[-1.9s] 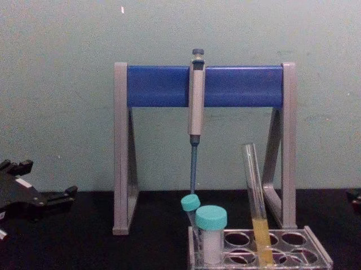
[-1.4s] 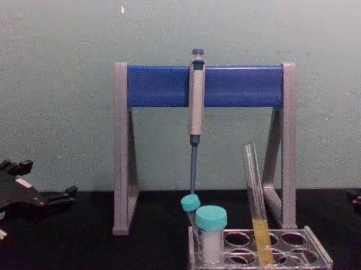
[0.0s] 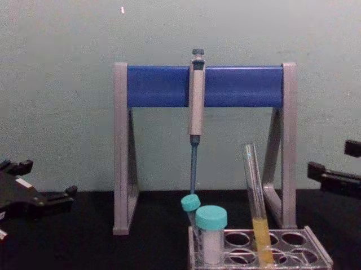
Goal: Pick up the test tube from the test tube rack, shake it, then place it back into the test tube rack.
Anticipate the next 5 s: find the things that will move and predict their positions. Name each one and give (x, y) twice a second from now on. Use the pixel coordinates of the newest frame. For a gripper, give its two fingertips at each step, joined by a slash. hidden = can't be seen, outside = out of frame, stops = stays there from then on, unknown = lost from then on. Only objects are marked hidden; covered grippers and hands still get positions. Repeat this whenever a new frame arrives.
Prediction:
glass test tube with yellow liquid: (258, 209) (258, 209) (258, 209) (258, 209) (258, 209) (258, 209) (259, 209) (260, 209) (261, 208) (262, 202) (267, 179)
robot's right gripper: (310, 168)/(346, 144) (268, 175)/(300, 153) (244, 178)/(275, 158) (233, 182)/(263, 162) (234, 184)/(265, 165) (235, 183)/(266, 164) (237, 181)/(262, 166) (245, 176)/(256, 170) (247, 175)/(255, 171) (248, 167)/(255, 163) (256, 132)/(264, 129)

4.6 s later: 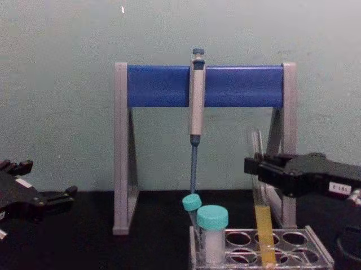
glass test tube with yellow liquid: (262, 200) (268, 174) (274, 148) (273, 135) (284, 140) (308, 135) (287, 123) (280, 125) (316, 134) (280, 125) (270, 133)
robot's right gripper: (248, 164)/(256, 159) (260, 123)/(268, 119) (279, 92)/(286, 90) (261, 96)/(269, 93) (269, 106)/(275, 102) (310, 98)/(318, 94) (275, 85)/(283, 82) (266, 89)/(272, 86) (305, 96)/(312, 92) (272, 86)/(280, 83) (264, 91)/(270, 89)

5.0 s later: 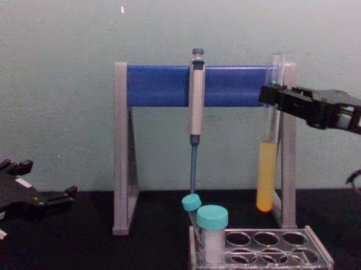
glass test tube with yellow liquid: (270, 133) (287, 130) (279, 140) (273, 154) (268, 170) (267, 187) (265, 197) (263, 204) (262, 208) stops
robot's right gripper: (264, 91)/(270, 89) (280, 90)/(286, 87) (272, 99)/(278, 96) (266, 113)/(272, 110) (260, 132)/(266, 129) (257, 148)/(263, 144) (255, 161)/(261, 157) (252, 170)/(258, 165) (251, 174)/(256, 170) (250, 178)/(255, 173) (250, 178)/(255, 173)

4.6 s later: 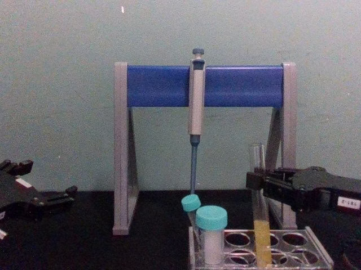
robot's right gripper: (250, 178)/(255, 173) (250, 178)/(255, 173) (250, 178)/(255, 173) (245, 180)/(257, 171) (240, 185)/(262, 167) (240, 185)/(263, 167) (240, 185)/(263, 167) (248, 160)/(274, 142) (304, 118)/(344, 106) (326, 185)/outside (325, 199)/outside

